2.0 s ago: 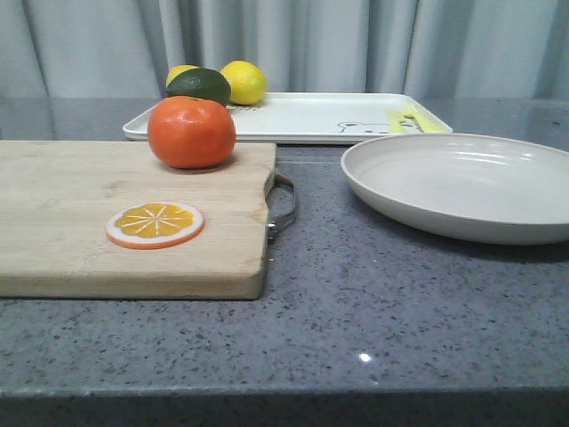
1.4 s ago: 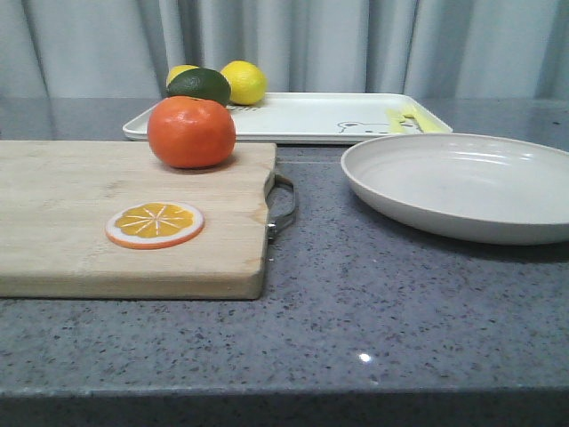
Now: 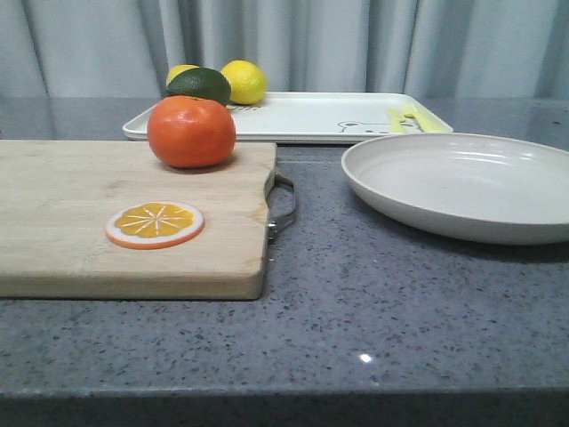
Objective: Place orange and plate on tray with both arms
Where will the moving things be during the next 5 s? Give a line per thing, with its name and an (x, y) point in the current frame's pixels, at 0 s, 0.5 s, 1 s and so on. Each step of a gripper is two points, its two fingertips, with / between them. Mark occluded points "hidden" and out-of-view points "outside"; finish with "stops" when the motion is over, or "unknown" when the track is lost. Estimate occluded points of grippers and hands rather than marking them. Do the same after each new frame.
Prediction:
whole orange: (191, 132) (191, 132) (191, 132) (191, 132) (191, 132) (191, 132) (191, 132) (193, 131) (195, 131) (224, 131) (356, 131)
robot's left gripper: outside outside outside outside outside (164, 61)/(213, 47) (157, 103)/(222, 89) (165, 115)/(231, 102) (178, 126)/(229, 116) (197, 124)/(244, 110) (310, 82)/(362, 63)

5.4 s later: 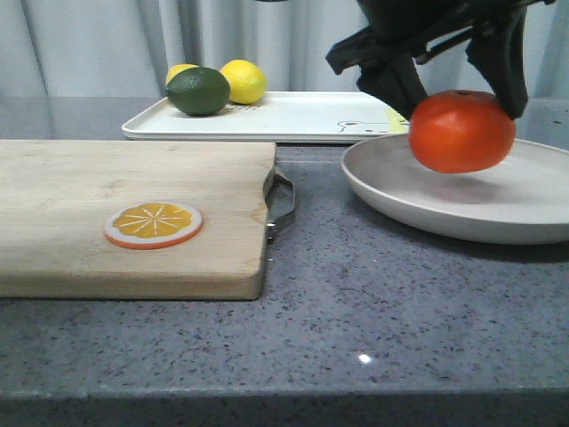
whole orange: (461, 131) (458, 147) (455, 157) stops
robot's left gripper: (435, 118)/(498, 104) (444, 142)/(506, 136) (430, 143)/(508, 137) (445, 92)/(527, 79) (436, 30)/(483, 19) outside outside outside outside outside outside

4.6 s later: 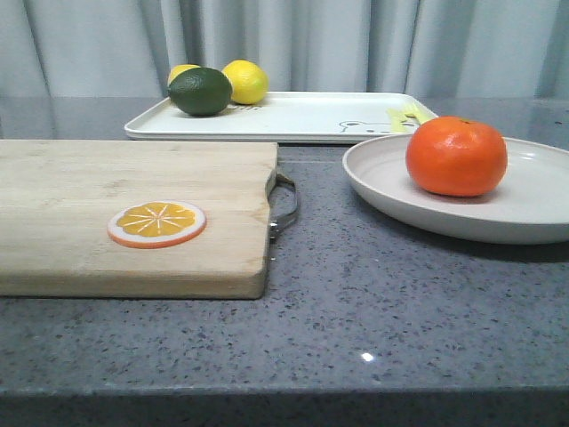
whole orange: (455, 157) (455, 157) (457, 157) (458, 157) (459, 167) (425, 107) (334, 61) (296, 55) (282, 73) (281, 81) (283, 87)
round white plate: (472, 188) (472, 188) (473, 188) (474, 188) (485, 205) (472, 127) (381, 87) (335, 78) (314, 92) (311, 94) (314, 98)
robot's right gripper: outside outside outside outside outside outside (481, 67)/(485, 68) (413, 66)/(416, 67) (388, 88)/(390, 89) stops

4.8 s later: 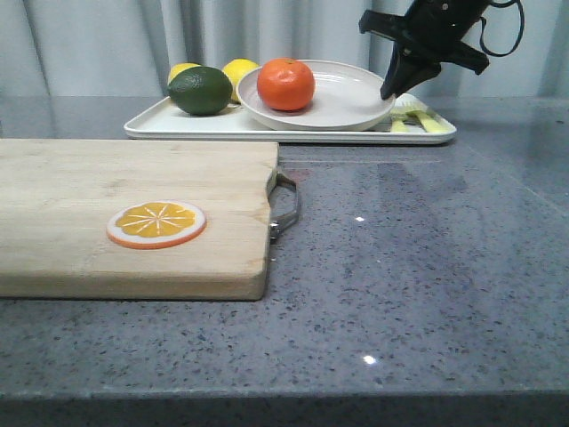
whole orange: (285, 85) (278, 90) (273, 94) stops
round white plate: (316, 95) (313, 103) (310, 109) stops
robot's right gripper: (387, 91)/(389, 92) (380, 87)/(395, 93) (403, 56)/(420, 61) outside outside outside stops

